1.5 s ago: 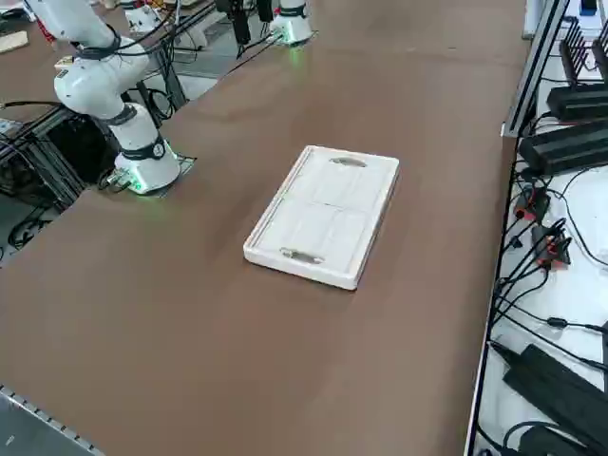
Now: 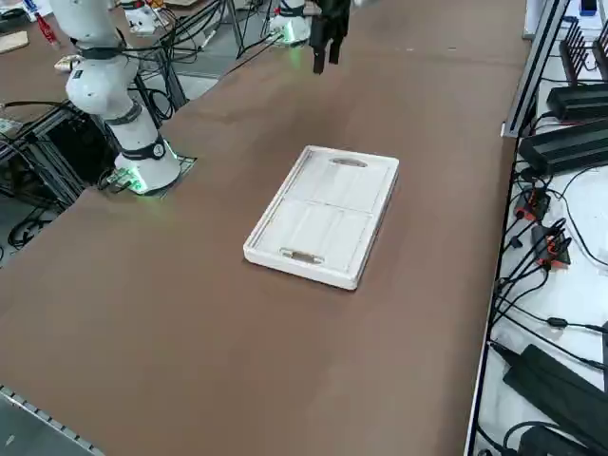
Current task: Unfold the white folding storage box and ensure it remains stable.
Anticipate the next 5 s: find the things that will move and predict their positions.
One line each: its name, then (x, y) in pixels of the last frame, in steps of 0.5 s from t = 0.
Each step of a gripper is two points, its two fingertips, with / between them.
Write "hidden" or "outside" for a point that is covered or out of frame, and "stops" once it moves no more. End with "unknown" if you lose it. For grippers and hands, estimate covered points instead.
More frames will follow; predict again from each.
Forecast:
gripper: (318, 75)/(334, 66) (339, 105)/(355, 102) (354, 132)/(368, 132) (354, 153)/(363, 154) (348, 153)/(354, 155) (347, 155)/(352, 157) (346, 157)/(351, 158) (346, 158)/(350, 160) (346, 160)/(350, 161) (349, 157)/(351, 158) (349, 155)/(351, 156)

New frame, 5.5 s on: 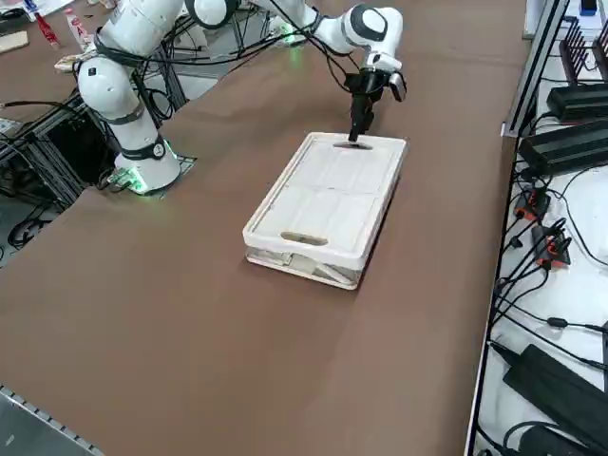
white folding storage box: (326, 209) (328, 204) (330, 200) (325, 195) (320, 192) (319, 190) stops
gripper: (352, 141)/(355, 144) (357, 129)/(360, 133) (360, 124)/(361, 128) (353, 117)/(354, 122) (349, 111)/(349, 117) (350, 108)/(350, 114) (353, 102)/(354, 109) stops

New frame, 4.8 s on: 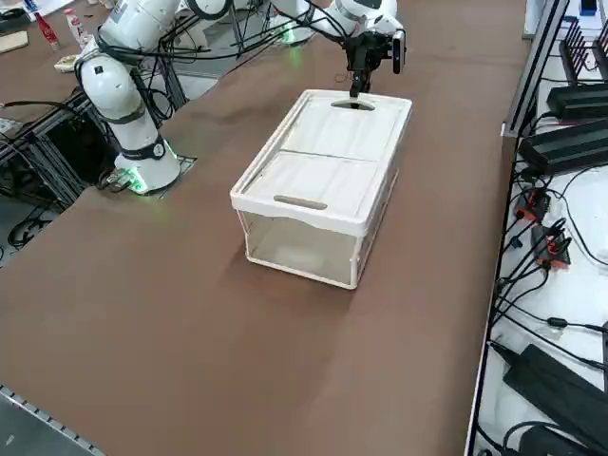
gripper: (353, 98)/(354, 105) (353, 98)/(354, 105) (351, 93)/(352, 105) (353, 71)/(352, 90) (350, 68)/(351, 77) (352, 96)/(353, 96) (342, 137)/(343, 137) (339, 136)/(339, 136) (345, 128)/(345, 128) (347, 128)/(348, 128) (334, 144)/(334, 144)

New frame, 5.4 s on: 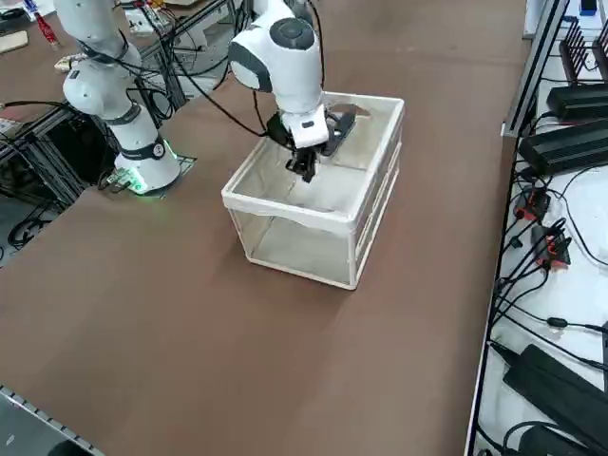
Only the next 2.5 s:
gripper: (307, 178)/(307, 178) (276, 210)/(276, 210) (258, 234)/(259, 234) (263, 226)/(264, 226) (290, 167)/(290, 167) (281, 117)/(291, 107)

